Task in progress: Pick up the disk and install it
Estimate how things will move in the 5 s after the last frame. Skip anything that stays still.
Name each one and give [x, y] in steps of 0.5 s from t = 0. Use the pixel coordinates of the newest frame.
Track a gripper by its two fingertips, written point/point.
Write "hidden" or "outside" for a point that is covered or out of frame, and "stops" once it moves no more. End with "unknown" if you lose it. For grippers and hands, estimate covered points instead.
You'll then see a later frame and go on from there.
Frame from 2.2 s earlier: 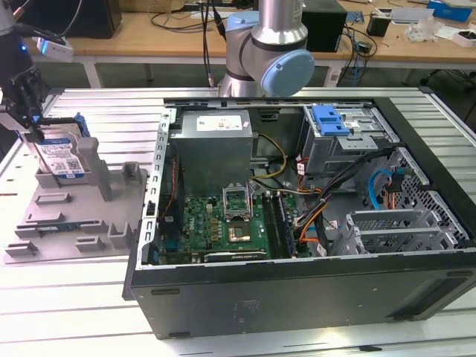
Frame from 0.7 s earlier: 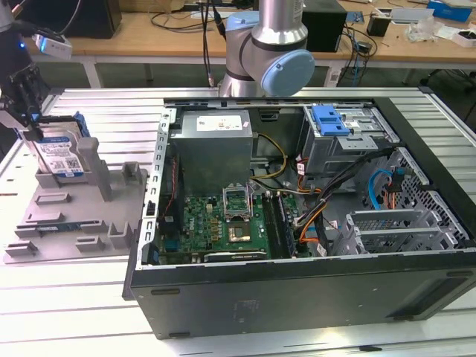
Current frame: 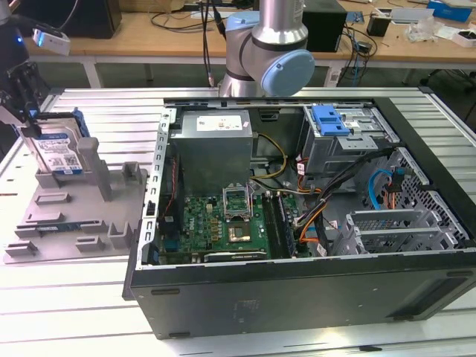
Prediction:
hard disk in blue caddy: [59, 147] [55, 142] [50, 133] [42, 117] [34, 100] [28, 89] [23, 78] [18, 68] [15, 61] [13, 57] [15, 55]
gripper: [37, 125]/[31, 135] [35, 121]/[29, 131] [32, 116]/[26, 125] [22, 98]/[15, 107] [11, 77]/[4, 86] [5, 64]/outside outside outside outside stops

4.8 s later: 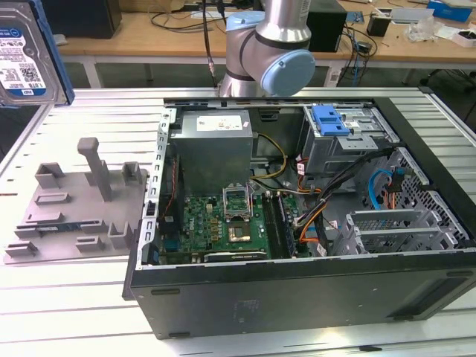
hard disk in blue caddy: [12, 54] [20, 56] [29, 59] [39, 63] [47, 67] [56, 72] [65, 76] [78, 81] [97, 87] [119, 95] [153, 104]
gripper: outside outside [1, 24]/outside [11, 28]/[2, 36] [18, 31]/[8, 39] [26, 35]/[17, 43] [36, 39]/[27, 48] [48, 43]/[40, 52] [67, 48]/[59, 59] [88, 55]/[81, 66] [121, 64]/[116, 76]

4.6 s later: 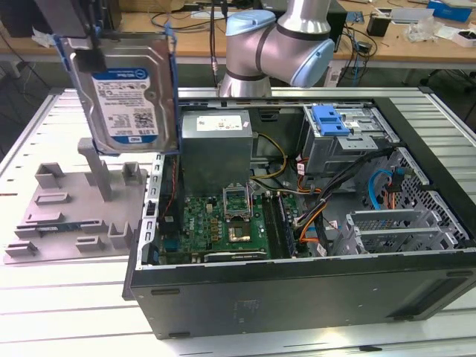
hard disk in blue caddy: [123, 97] [161, 106] [194, 115] [232, 125] [256, 132] [287, 140] [303, 143] [308, 144] [314, 145] stops
gripper: [91, 56]/[85, 67] [127, 66]/[123, 78] [167, 77]/[166, 90] [200, 85]/[201, 100] [227, 92]/[230, 107] [256, 99]/[261, 115] [283, 104]/[291, 121] [286, 104]/[293, 121] stops

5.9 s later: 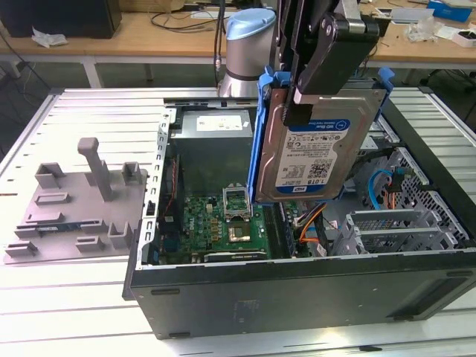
hard disk in blue caddy: [315, 144] [315, 144] [316, 144] [321, 145] [333, 146] [344, 147] [359, 150] [376, 153] [389, 155] [415, 157] [429, 157]
gripper: [286, 104]/[293, 121] [286, 105]/[293, 122] [286, 105]/[293, 122] [290, 105]/[297, 122] [298, 106]/[305, 123] [308, 107]/[317, 124] [327, 110]/[336, 127] [345, 113]/[357, 131] [362, 115]/[375, 133] [384, 118]/[398, 137] [400, 119]/[415, 137]

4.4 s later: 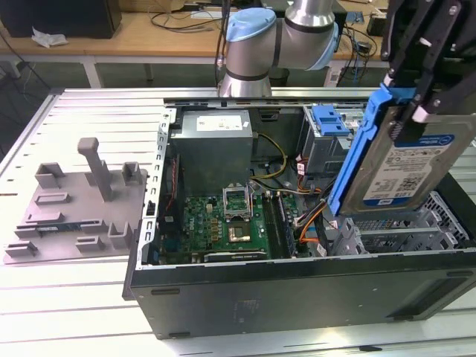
hard disk in blue caddy: [413, 157] [426, 157] [434, 157] [437, 158] [437, 157] [436, 156] [435, 155] [437, 153] [438, 151] stops
gripper: [378, 118]/[392, 136] [397, 119]/[412, 137] [409, 120]/[425, 138] [412, 120]/[427, 139] [412, 120]/[428, 139] [411, 119]/[426, 137] [410, 117]/[424, 135] [408, 115]/[423, 133] [410, 114]/[424, 132] [412, 112]/[426, 130] [414, 113]/[428, 131]

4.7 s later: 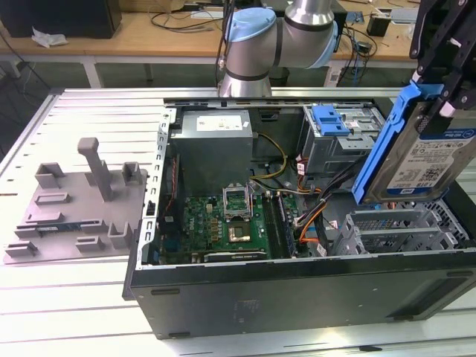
hard disk in blue caddy: [440, 149] [442, 152] [444, 155] [443, 159] [443, 162] [442, 164] [441, 165] [440, 168] [440, 170] [439, 172] [438, 174]
gripper: [413, 113]/[427, 130] [415, 114]/[429, 132] [418, 118]/[431, 136] [418, 121]/[431, 139] [416, 126]/[430, 144] [416, 128]/[429, 146] [416, 130]/[429, 148] [415, 133]/[428, 151] [414, 135]/[427, 154] [413, 138]/[425, 156] [412, 140]/[425, 158]

